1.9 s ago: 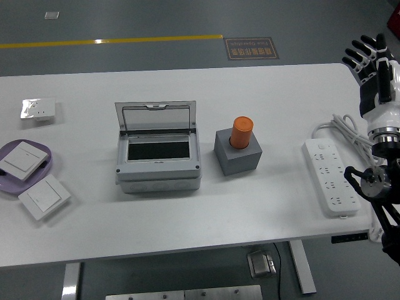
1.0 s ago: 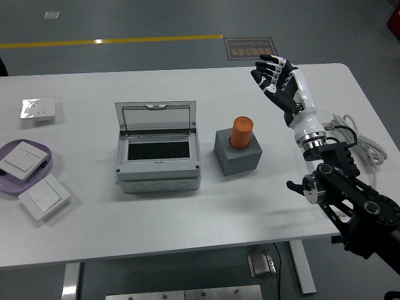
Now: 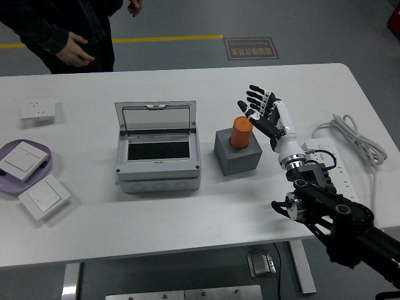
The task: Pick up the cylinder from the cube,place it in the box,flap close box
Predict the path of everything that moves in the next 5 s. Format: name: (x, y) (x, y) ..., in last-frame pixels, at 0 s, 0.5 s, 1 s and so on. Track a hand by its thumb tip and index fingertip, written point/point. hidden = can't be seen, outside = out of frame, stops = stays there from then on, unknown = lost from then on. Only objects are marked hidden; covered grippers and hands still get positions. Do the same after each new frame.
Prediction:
orange cylinder: (241, 133) (241, 133) (241, 133) (241, 133) (240, 133) (239, 134) (238, 134) (237, 132) (236, 126) (229, 117) (212, 116)
black and white robot hand: (239, 103)/(250, 87) (236, 107)/(248, 91) (229, 116)/(247, 94) (225, 123)/(244, 98) (224, 127)/(236, 107) (227, 128)/(227, 116) (226, 127)/(223, 118) (226, 125)/(222, 115) (226, 118)/(223, 107) (216, 107)/(212, 93) (192, 105)/(185, 92)
human hand on the left: (87, 42)/(94, 59) (141, 66)/(146, 81) (141, 77)/(141, 93) (139, 84)/(139, 100) (134, 87)/(137, 102) stops
human hand on the right: (129, 11)/(134, 16) (179, 9)/(186, 16) outside outside outside outside outside outside outside outside outside

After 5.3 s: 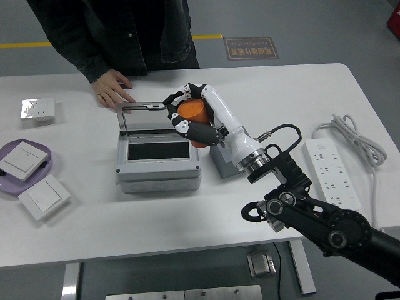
orange cylinder: (196, 122) (159, 141) (151, 149) (165, 148) (180, 150) (172, 148) (165, 154) (161, 156) (162, 156) (167, 155) (172, 155)
black and white robot hand: (173, 115)/(164, 103) (131, 153)/(123, 134) (120, 156)/(113, 143) (141, 157)/(133, 144) (158, 159)/(153, 145) (156, 164)/(147, 130) (153, 165)/(144, 125) (146, 159)/(139, 119) (151, 126)/(151, 87) (158, 115)/(160, 82) (163, 112)/(167, 86)
human hand on the left: (132, 87)/(135, 102) (132, 87)/(135, 102) (132, 87)/(135, 102) (132, 87)/(135, 102) (132, 87)/(135, 102) (132, 87)/(135, 102) (128, 98)/(114, 122) (136, 102)/(117, 132) (139, 102)/(119, 133) stops
human hand on the right: outside outside outside outside outside (174, 51)/(178, 55) (180, 91)/(201, 110) (178, 102)/(202, 126) (176, 102)/(200, 128) (176, 102)/(200, 130) (177, 102)/(199, 132)

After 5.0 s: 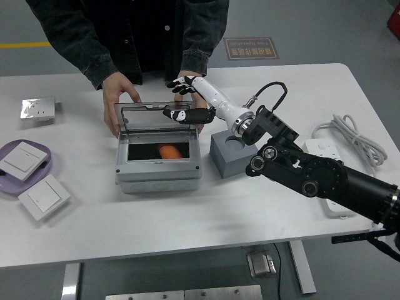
orange cylinder: (172, 155) (180, 152) stops
transparent hinged box lid: (156, 117) (156, 117) (157, 131) (158, 139) (158, 144) stops
black and white robot hand: (163, 112)/(167, 86) (161, 115)/(166, 91) (155, 135)/(158, 110) (160, 141)/(163, 116) (173, 135)/(177, 111) (206, 101)/(212, 78) (236, 78)/(241, 61) (252, 85)/(252, 63) (263, 99)/(258, 66) (263, 99)/(259, 66) (259, 98)/(255, 65)
human hand on the left: (139, 102)/(119, 133) (139, 102)/(119, 133) (139, 104)/(118, 133) (107, 83)/(92, 105) (75, 62)/(66, 78) outside outside outside outside outside outside
human hand on the right: (177, 102)/(199, 132) (177, 102)/(199, 133) (177, 103)/(200, 131) (160, 94)/(174, 111) (143, 85)/(148, 92) outside outside outside outside outside outside

